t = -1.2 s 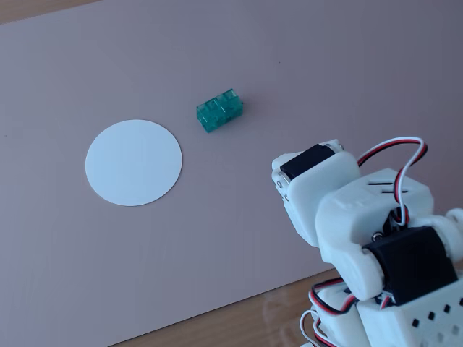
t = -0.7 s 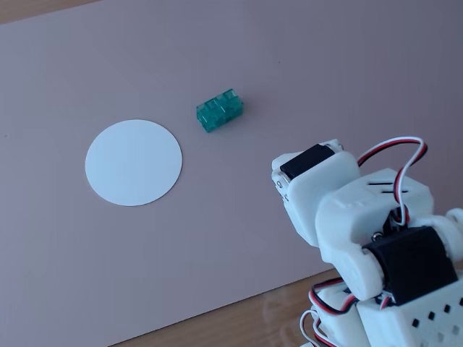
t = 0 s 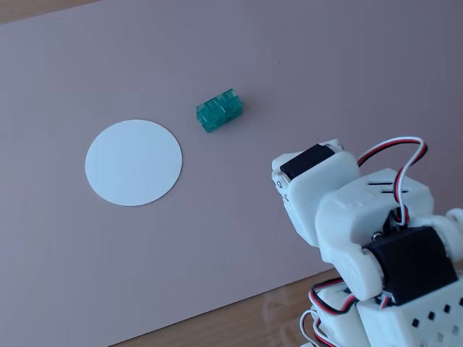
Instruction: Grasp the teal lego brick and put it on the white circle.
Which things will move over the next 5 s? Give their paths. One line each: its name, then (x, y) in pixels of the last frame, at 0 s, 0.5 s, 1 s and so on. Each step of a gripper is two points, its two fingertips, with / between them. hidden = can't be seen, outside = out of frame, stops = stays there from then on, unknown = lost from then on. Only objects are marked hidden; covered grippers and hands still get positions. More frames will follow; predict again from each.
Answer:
teal lego brick: (220, 111) (220, 111) (220, 111) (220, 111) (220, 111) (220, 111) (228, 108) (240, 103) (176, 51) (123, 124) (136, 163)
gripper: (280, 171)/(280, 170) (262, 177)/(262, 177) (256, 181)/(256, 181) (277, 137)/(277, 137) (251, 54)/(246, 44) (250, 126)/(212, 82) (234, 138)/(210, 116) (242, 117)/(234, 107) (147, 53)/(133, 38) (131, 143)/(119, 136) (142, 175)/(106, 162)

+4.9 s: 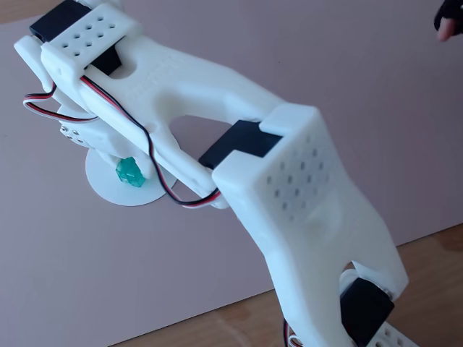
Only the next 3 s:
gripper: (145, 177)/(128, 171) (129, 153)/(91, 136) (191, 1)/(191, 0) (323, 44)/(323, 44) (291, 141)/(291, 141) (292, 158)/(292, 158) (290, 178)/(290, 178)

